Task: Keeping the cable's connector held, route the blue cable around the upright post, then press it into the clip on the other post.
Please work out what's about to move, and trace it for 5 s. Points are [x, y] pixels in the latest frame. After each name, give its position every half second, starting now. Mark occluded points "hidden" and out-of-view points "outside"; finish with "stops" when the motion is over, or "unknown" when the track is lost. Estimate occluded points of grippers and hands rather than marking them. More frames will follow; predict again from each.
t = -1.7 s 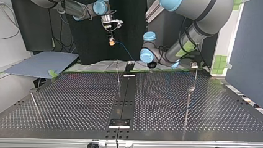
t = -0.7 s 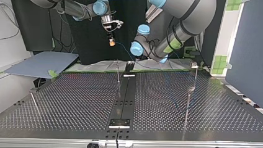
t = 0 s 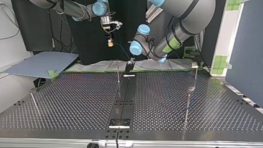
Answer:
robot's left gripper: [132, 57] [133, 58] [131, 60] [127, 59] [122, 53] [123, 55] [124, 56] [126, 56] [126, 58] [126, 60] [126, 62]
robot's right gripper: [111, 43] [109, 44] [110, 44] [112, 44] [112, 44] [112, 44] [112, 43] [112, 43] [109, 45] [106, 49] [103, 54]

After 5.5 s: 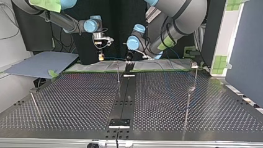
blue cable: [157, 70] [157, 70] [156, 72] [155, 74] [154, 75] [154, 75] [153, 75] [152, 76] [151, 76] [150, 77] [149, 75]
robot's left gripper: [126, 62] [126, 64] [126, 68] [126, 72] [128, 75] [130, 74] [131, 69] [133, 72] [137, 77] [136, 78] [132, 78]
robot's right gripper: [101, 58] [100, 60] [100, 62] [97, 66] [94, 69] [92, 70] [92, 70] [89, 72] [87, 73] stops

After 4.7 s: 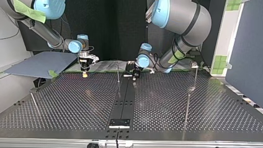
blue cable: [150, 77] [148, 73] [146, 69] [146, 67] [144, 63] [143, 62] [143, 61] [142, 61] [140, 57] [139, 54] [139, 52]
robot's left gripper: [134, 79] [131, 75] [126, 67] [130, 63] [125, 63] [122, 62] [121, 63] [121, 63] [116, 58] [121, 57] [127, 51]

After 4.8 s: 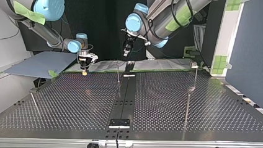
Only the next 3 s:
robot's left gripper: [125, 52] [132, 49] [139, 43] stops

